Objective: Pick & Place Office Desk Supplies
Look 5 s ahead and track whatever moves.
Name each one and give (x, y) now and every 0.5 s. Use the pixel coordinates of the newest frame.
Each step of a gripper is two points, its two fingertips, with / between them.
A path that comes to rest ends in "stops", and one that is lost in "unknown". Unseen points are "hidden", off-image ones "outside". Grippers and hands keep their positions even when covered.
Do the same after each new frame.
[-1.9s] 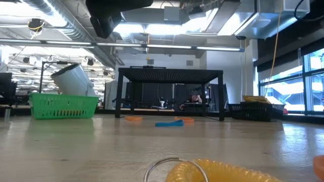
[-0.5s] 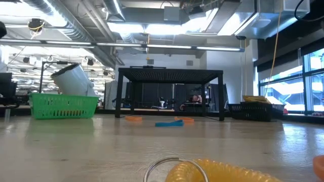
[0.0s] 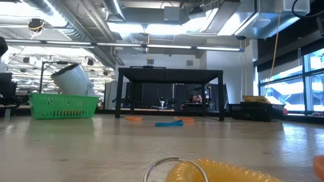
blue wristband: hidden hidden hidden (136, 67) (170, 29) (188, 9) (184, 12) hidden hidden hidden hidden
robot's left gripper: outside outside outside (141, 49)/(141, 49) (180, 24)/(180, 24) outside outside outside outside (189, 1)/outside (189, 1)/outside
robot's right gripper: outside outside outside outside outside outside/(193, 15) outside/(176, 16) (175, 6)/(175, 8) (209, 17)/(209, 18) outside outside

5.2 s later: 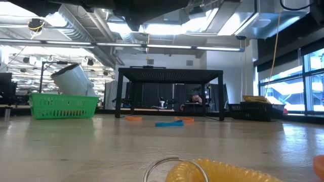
blue wristband: hidden hidden hidden hidden hidden (3, 160) (14, 165) (62, 130) (129, 65) (180, 30) (219, 7)
robot's left gripper: (189, 1)/outside (189, 2)/outside (188, 8)/outside outside outside outside outside outside (82, 60)/(82, 60) (181, 10)/(181, 10) outside
robot's right gripper: outside outside outside outside outside outside outside outside outside (284, 19)/(268, 36) outside

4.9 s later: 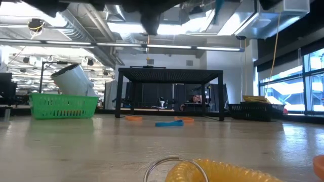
blue wristband: (218, 8) (226, 5) (230, 3) hidden hidden hidden hidden hidden hidden hidden hidden
robot's left gripper: outside outside outside outside outside (189, 58)/(197, 56) (182, 69)/(190, 68) (172, 102)/(176, 104) (173, 105)/(177, 107) (163, 115)/(167, 119) (160, 134)/(165, 138)

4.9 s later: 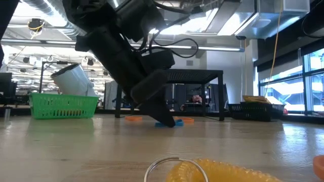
blue wristband: (170, 124) (170, 123) (195, 62) hidden hidden hidden hidden hidden hidden hidden hidden
robot's left gripper: (160, 133)/(165, 138) (164, 137)/(164, 137) (192, 74)/(192, 74) outside outside outside outside outside outside outside outside

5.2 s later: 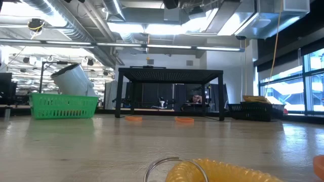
robot's left gripper: outside outside outside (73, 99)/(66, 92) outside outside outside outside outside outside outside

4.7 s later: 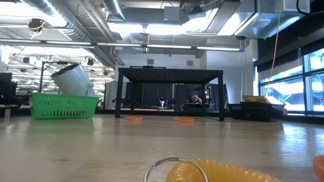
yellow crayon box: hidden hidden hidden (24, 93) (125, 58) (213, 23) (248, 7) hidden hidden hidden (265, 5)
robot's left gripper: outside outside outside outside (101, 35)/(101, 35) outside outside outside outside outside outside
robot's right gripper: outside outside outside outside outside outside outside outside outside outside outside/(258, 1)

